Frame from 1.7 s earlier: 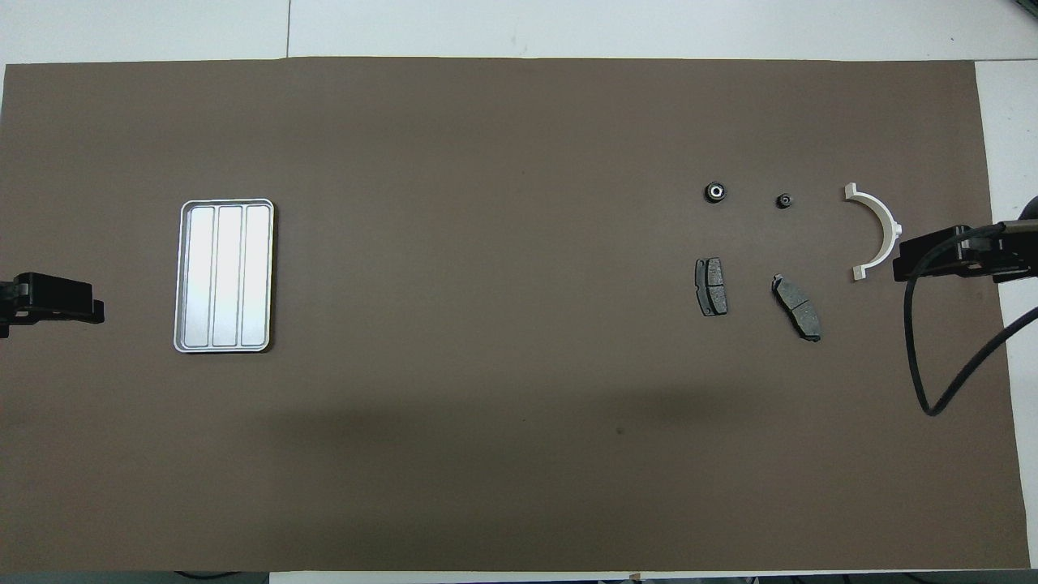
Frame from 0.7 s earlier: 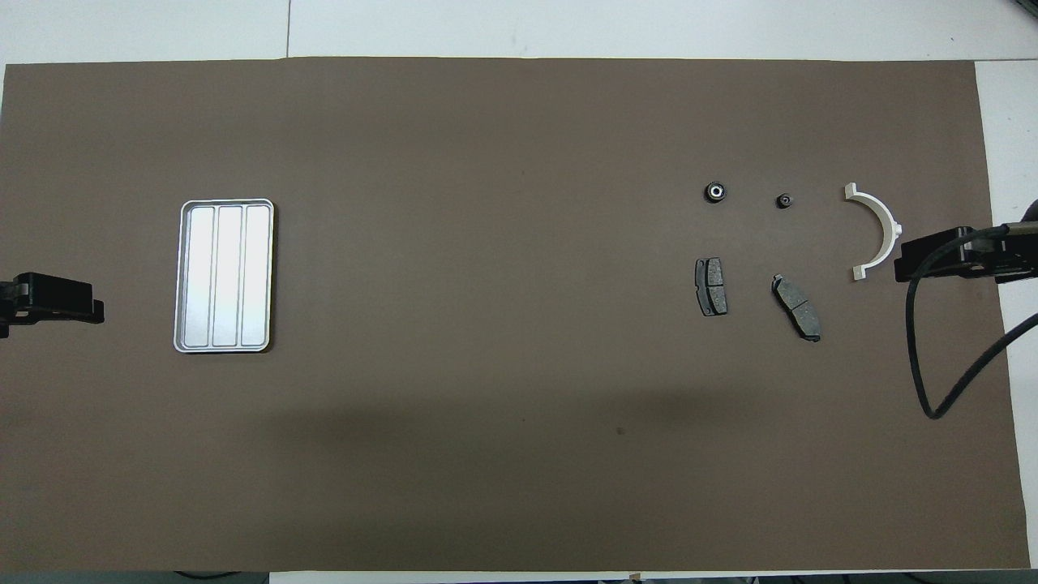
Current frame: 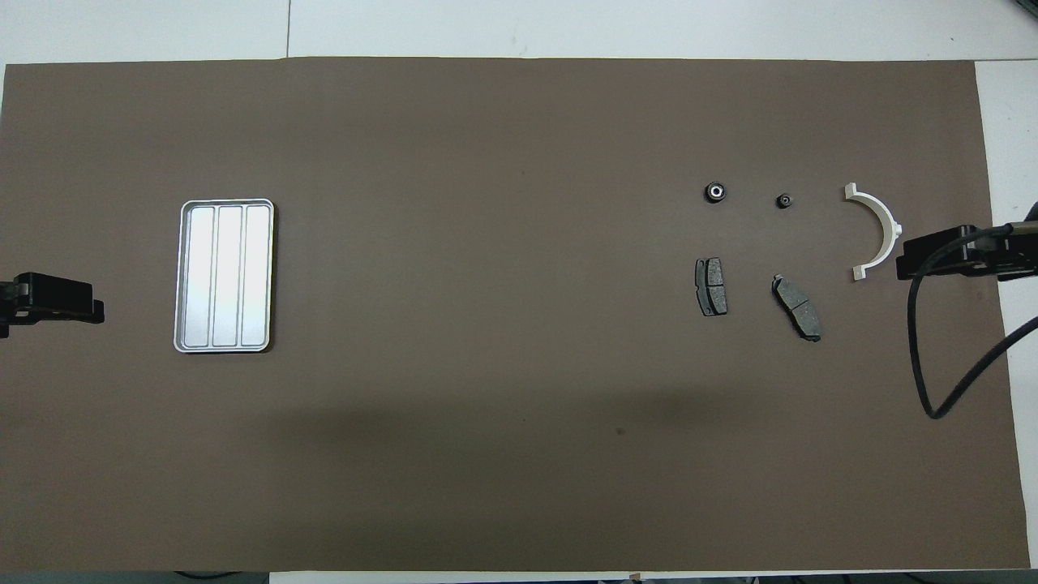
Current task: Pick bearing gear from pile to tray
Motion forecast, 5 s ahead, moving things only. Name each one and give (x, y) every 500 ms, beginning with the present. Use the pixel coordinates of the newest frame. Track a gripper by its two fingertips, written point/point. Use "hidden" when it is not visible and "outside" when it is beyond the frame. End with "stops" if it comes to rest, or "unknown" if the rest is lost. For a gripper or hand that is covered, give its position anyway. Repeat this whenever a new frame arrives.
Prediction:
robot's right gripper: (999, 269)/(905, 268) (993, 261)/(899, 260) (993, 258)/(899, 258) (999, 258)/(904, 258) (1002, 264)/(907, 264) (995, 278)/(901, 278) (988, 282)/(895, 282) (963, 285)/(871, 288) (926, 282)/(841, 275) (868, 266)/(795, 252) (840, 243)/(771, 230)

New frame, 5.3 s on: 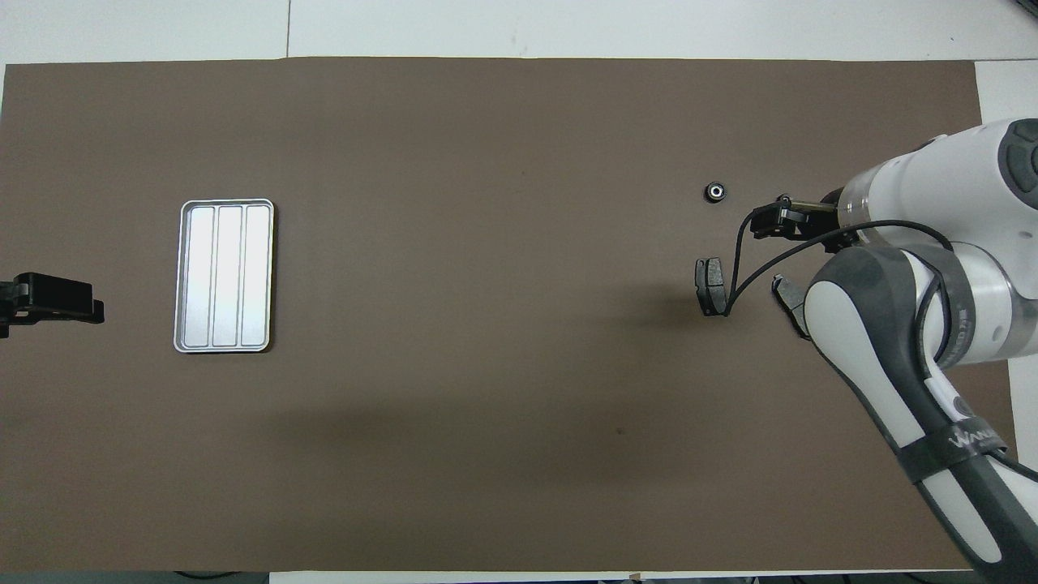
robot's right gripper: (825, 243)/(760, 231) (803, 246)/(742, 234) (780, 238)/(725, 220) (768, 225)/(715, 208) (746, 202)/(695, 184) (741, 202)/(691, 185) (746, 206)/(694, 193) (744, 203)/(696, 190) (731, 196)/(708, 190) stops

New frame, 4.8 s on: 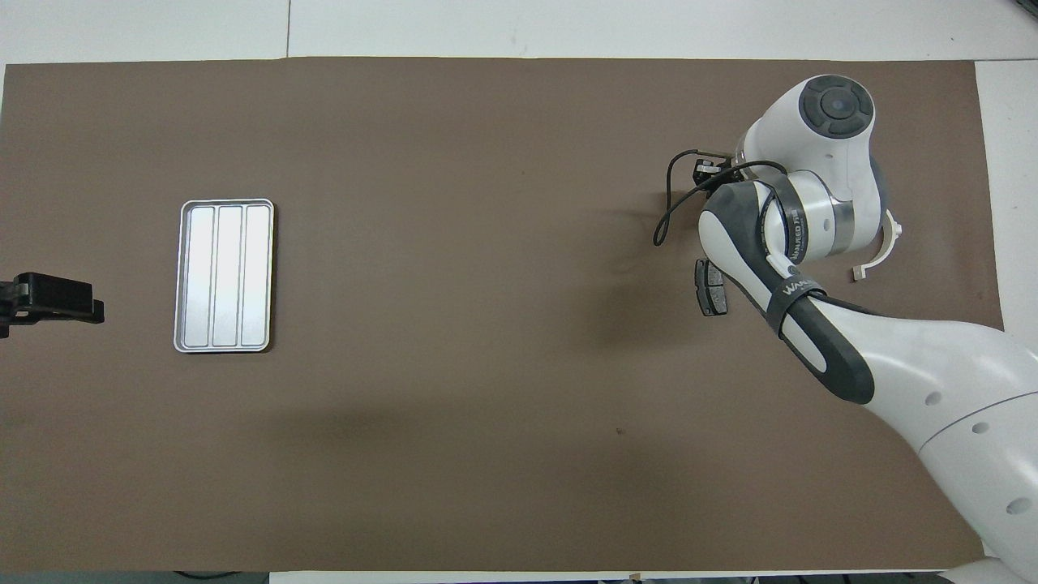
robot's right gripper: (732, 198)/(712, 193) (740, 196)/(717, 192) (690, 221)/(664, 216) (589, 263)/(564, 254) (541, 272)/(518, 262) (513, 283)/(491, 275) (498, 286)/(478, 279) (504, 290)/(485, 284) (508, 292)/(483, 283) (558, 260)/(504, 234) (668, 215)/(602, 197)

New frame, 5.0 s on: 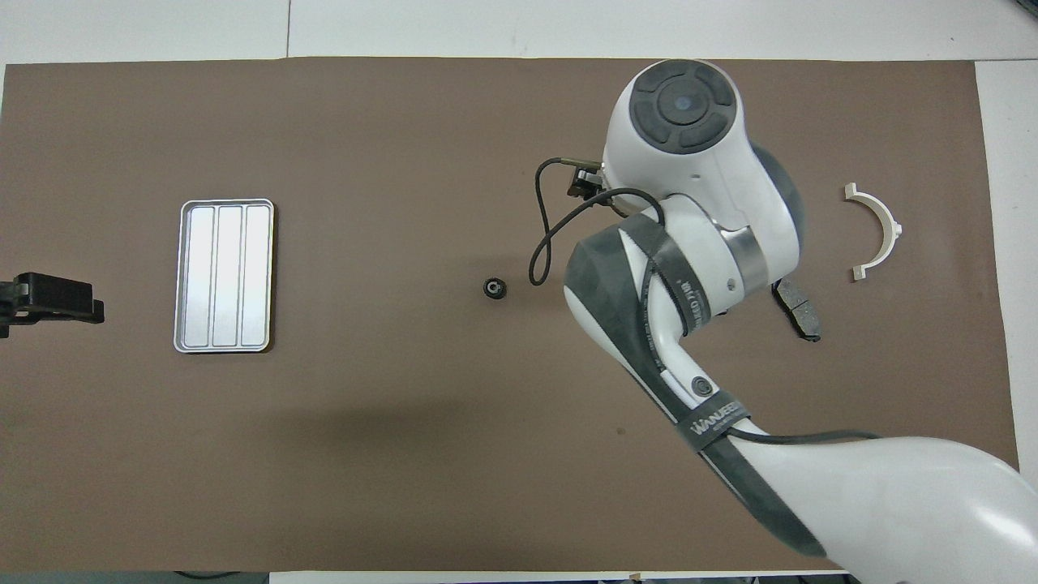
robot's right gripper: (662, 217)/(596, 199) (779, 187)/(711, 177) (828, 183)/(763, 172) (833, 184)/(772, 172) (820, 190)/(769, 178) (806, 196)/(761, 183) (801, 201)/(757, 188) (801, 199)/(757, 187) (800, 199)/(756, 187) (803, 199)/(760, 187) (794, 197)/(766, 190)

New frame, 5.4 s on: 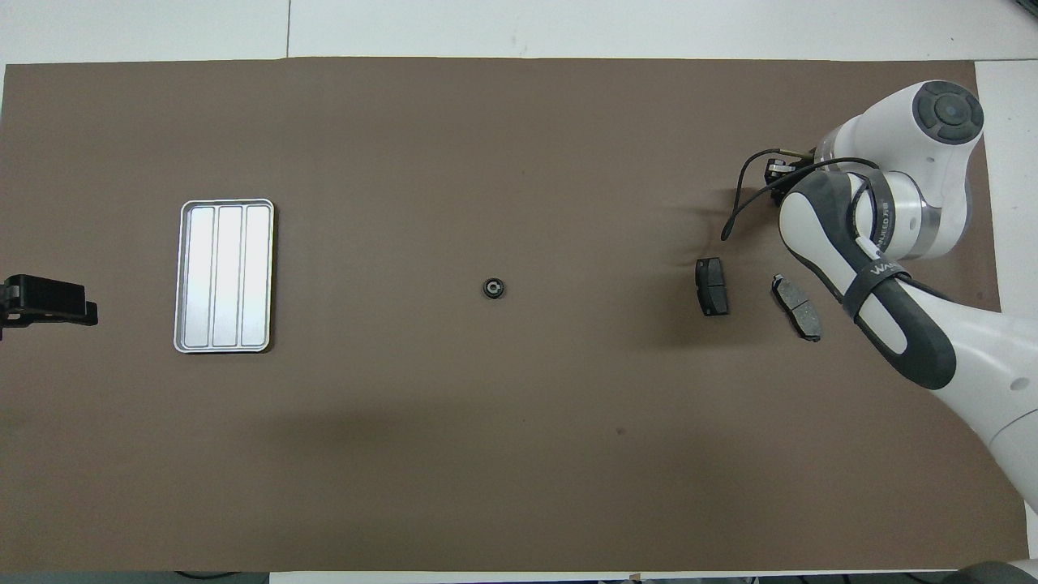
robot's left gripper: (87, 312)/outside (95, 297)/(6, 311) (104, 295)/(16, 308) (104, 302)/(16, 314) (97, 305)/(9, 318) (97, 304)/(9, 318) (97, 306)/(16, 318) (101, 313)/(23, 326) (94, 311)/(17, 326) (277, 301)/(208, 315) (410, 287)/(352, 303)

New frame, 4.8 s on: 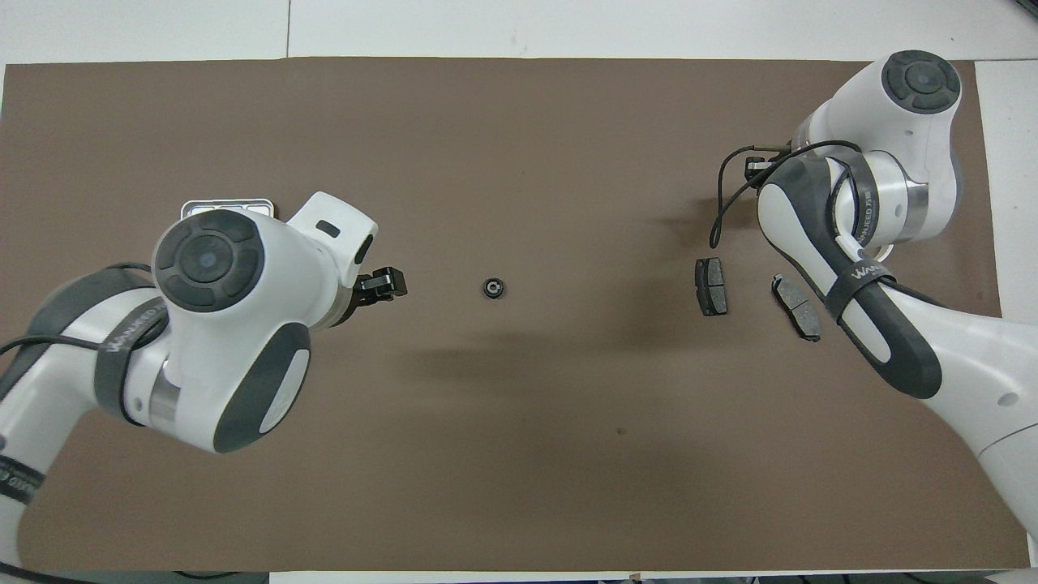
robot's left gripper: (385, 290)/(323, 306) (460, 289)/(406, 307) (504, 280)/(454, 296) (509, 272)/(459, 287) (511, 271)/(460, 284) (521, 274)/(470, 287) (519, 278)/(469, 290) (517, 281)/(468, 293) (509, 283)/(477, 291) (501, 283)/(481, 288) (449, 267)/(427, 271)

